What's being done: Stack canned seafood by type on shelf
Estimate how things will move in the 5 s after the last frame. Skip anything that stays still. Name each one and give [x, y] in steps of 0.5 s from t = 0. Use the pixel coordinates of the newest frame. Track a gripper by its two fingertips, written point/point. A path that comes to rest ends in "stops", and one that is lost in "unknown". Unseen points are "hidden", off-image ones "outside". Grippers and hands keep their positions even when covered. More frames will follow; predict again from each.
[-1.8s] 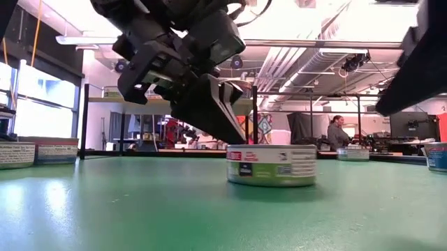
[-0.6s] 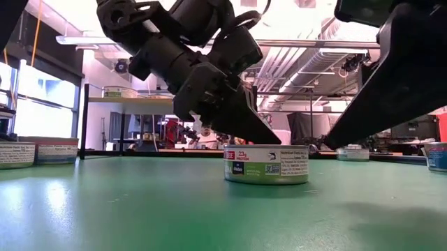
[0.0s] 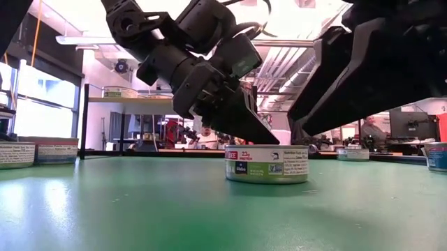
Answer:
green and white tuna can: [267, 164] [273, 163] [266, 164] [262, 164] [262, 164] [262, 164] [265, 163] [265, 163] [265, 162] [261, 162] [256, 158]
robot's left gripper: [273, 151]/[273, 151] [274, 163]/[274, 163] [268, 145]/[268, 145] [266, 137]/[266, 137] [257, 164]/[257, 164] [269, 127]/[269, 127] [266, 152]/[266, 152] [265, 156]/[265, 156] [262, 158]/[262, 158] [256, 161]/[256, 161] [255, 161]/[255, 161]
robot's right gripper: [306, 129]/[292, 117] [299, 156]/[281, 125] [310, 148]/[295, 124] [304, 147]/[293, 125] [315, 155]/[300, 133] [322, 160]/[305, 136] [319, 157]/[304, 135] [303, 153]/[293, 130] [307, 152]/[297, 130] [328, 140]/[322, 122] [297, 166]/[303, 150]

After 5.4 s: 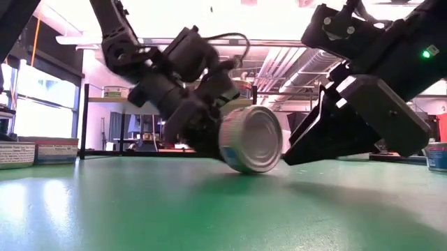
green and white tuna can: [251, 139] [268, 140] [255, 140] [247, 139] [249, 139] [198, 116] [180, 104] [163, 92] [154, 88] [155, 92] [153, 92]
robot's left gripper: [248, 171]/[248, 171] [249, 160]/[249, 160] [225, 107]/[225, 107] [194, 121]/[194, 121] [165, 113]/[165, 113] outside outside outside outside outside outside
robot's right gripper: [286, 160]/[291, 144] [335, 139]/[325, 123] [254, 127]/[252, 127] [240, 72]/[238, 79] [248, 128]/[244, 127] [189, 105]/[192, 106] [160, 44]/[164, 41] [144, 80]/[147, 73] [146, 95]/[150, 84] [142, 65]/[149, 64] [158, 83]/[159, 83]

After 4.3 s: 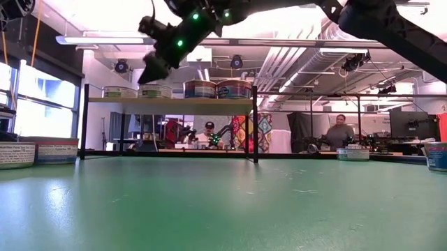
robot's left gripper: outside outside outside outside outside outside [163, 73]/[163, 73] [164, 99]/[164, 99] [161, 88]/[161, 88] [162, 37]/[162, 37] [142, 24]/[142, 24]
robot's right gripper: [140, 83]/[147, 76] [159, 78]/[160, 78] [159, 88]/[159, 88] [156, 91]/[156, 91] [160, 55]/[160, 55] [183, 101]/[183, 101] [208, 83]/[208, 83] [207, 84]/[207, 84] [206, 83]/[206, 83] [171, 89]/[171, 89] [181, 100]/[184, 105]

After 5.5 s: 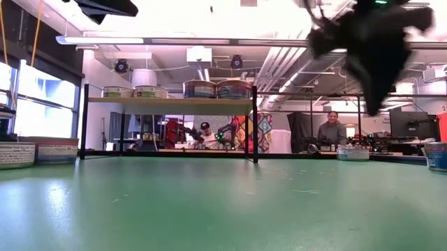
blue Wild Planet salmon can: [444, 157] [444, 157] [430, 158] [356, 158] [356, 158] [290, 157] [207, 156] [207, 156] [208, 156] [205, 152] [195, 140]
robot's left gripper: [139, 14]/[139, 14] [162, 19]/[162, 19] [168, 22]/[168, 22] [169, 17]/[169, 17] [171, 13]/[171, 13] [176, 2]/[176, 2] [214, 26]/[214, 26] [205, 125]/[205, 125] [200, 134]/[200, 134] [191, 146]/[191, 146] [189, 149]/[189, 149]
robot's right gripper: [371, 116]/[367, 117] outside [439, 148]/[439, 148] [265, 96]/[265, 96] [364, 131]/[364, 131] [298, 145]/[298, 145] [264, 85]/[264, 85] [262, 96]/[262, 96] [241, 107]/[245, 108] [241, 129]/[238, 116] [242, 133]/[236, 116]

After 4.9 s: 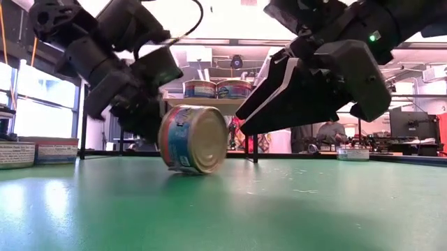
blue Wild Planet salmon can: [193, 139] [200, 140] [199, 140] [194, 140] [190, 139] [188, 139] [186, 139] [194, 123] [220, 87] [235, 81] [235, 84]
robot's left gripper: [186, 153]/[186, 153] [193, 125]/[193, 125] [165, 92]/[165, 92] [162, 97]/[162, 97] [162, 97]/[162, 97] [160, 98]/[160, 98] [163, 97]/[163, 97] [148, 91]/[148, 91] [138, 90]/[138, 90] stops
robot's right gripper: [241, 131]/[237, 117] [223, 107]/[214, 96] [203, 105]/[188, 100] [196, 116]/[179, 111] [174, 87]/[163, 88] [210, 108]/[179, 99] [185, 128]/[162, 121] [177, 71]/[172, 72] [216, 48]/[218, 41] [224, 73]/[226, 67] [226, 76]/[228, 70]

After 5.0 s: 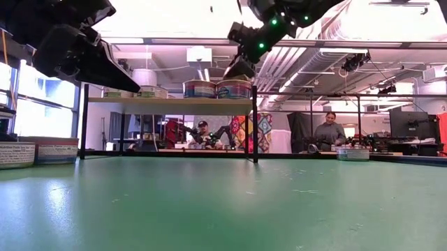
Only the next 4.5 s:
robot's left gripper: [139, 89]/[139, 89] [139, 89]/[139, 89] [139, 89]/[139, 89] [138, 89]/[138, 89] [144, 81]/[144, 81] [173, 45]/[173, 45] [182, 22]/[182, 22] [214, 36]/[214, 36] [217, 40]/[217, 40] [217, 40]/[217, 40]
robot's right gripper: [226, 76]/[228, 70] [224, 77]/[228, 71] [222, 80]/[226, 73] [222, 58]/[227, 56] [278, 86]/[276, 88] [439, 100]/[426, 108] outside outside outside outside

